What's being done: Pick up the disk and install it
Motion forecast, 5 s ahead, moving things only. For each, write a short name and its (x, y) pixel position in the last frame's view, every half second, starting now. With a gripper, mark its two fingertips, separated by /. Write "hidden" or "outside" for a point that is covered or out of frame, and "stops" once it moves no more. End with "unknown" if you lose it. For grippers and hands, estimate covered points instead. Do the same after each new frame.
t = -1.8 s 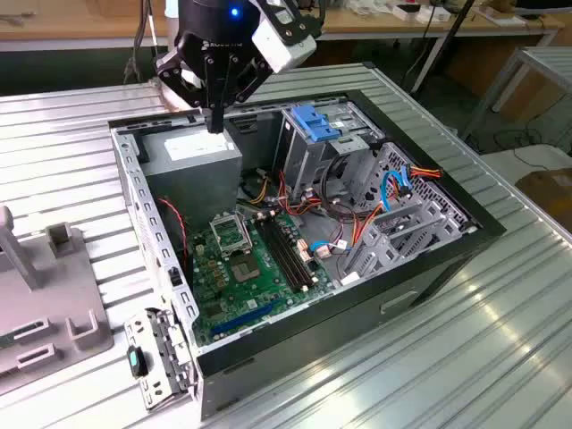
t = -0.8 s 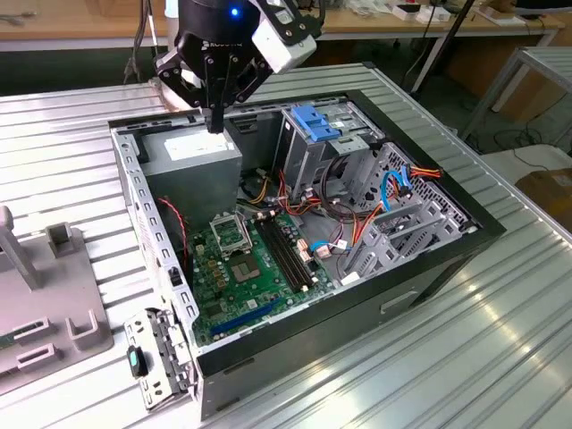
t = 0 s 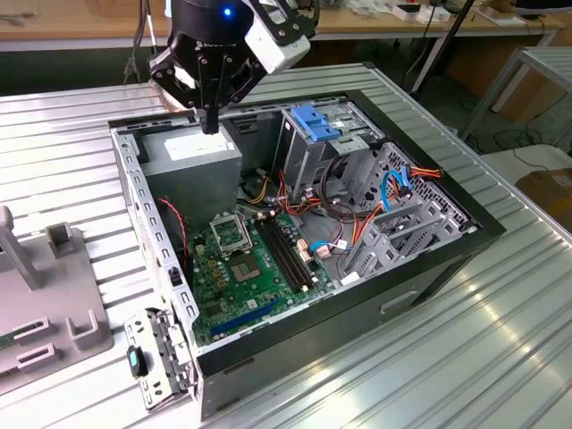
gripper: (213, 129)/(213, 129) (211, 130)/(210, 130) (208, 130)/(207, 130) (200, 132)/(199, 132) (195, 133)/(195, 133) (189, 134)/(188, 134) (179, 135)/(178, 136) (173, 136)/(172, 137) (168, 137)/(168, 137) (165, 138)/(164, 138) (161, 139)/(160, 139)

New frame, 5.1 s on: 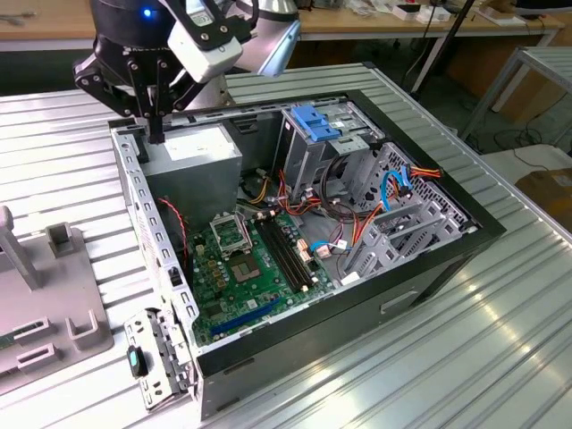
gripper: (160, 139)/(159, 139) (152, 140)/(151, 140) (141, 142)/(140, 142) (129, 144)/(128, 144) (115, 147)/(114, 147) (114, 147)/(113, 147) (103, 149)/(102, 149) (84, 152)/(84, 152) (62, 156)/(62, 156) (43, 159)/(42, 160) (38, 160)/(37, 160)

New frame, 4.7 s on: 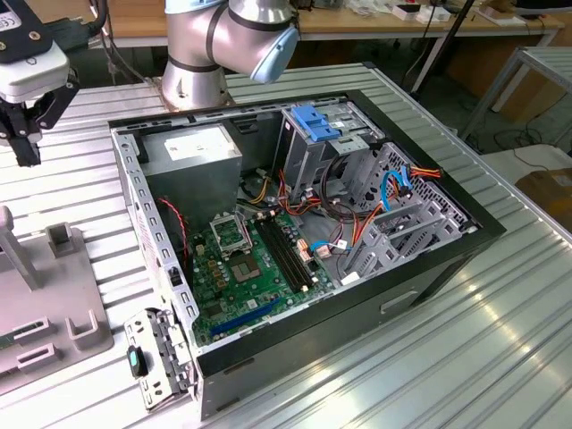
gripper: (39, 160)/(39, 160) (36, 161)/(35, 161) (13, 165)/(13, 165) (0, 167)/outside outside outside outside outside outside outside outside

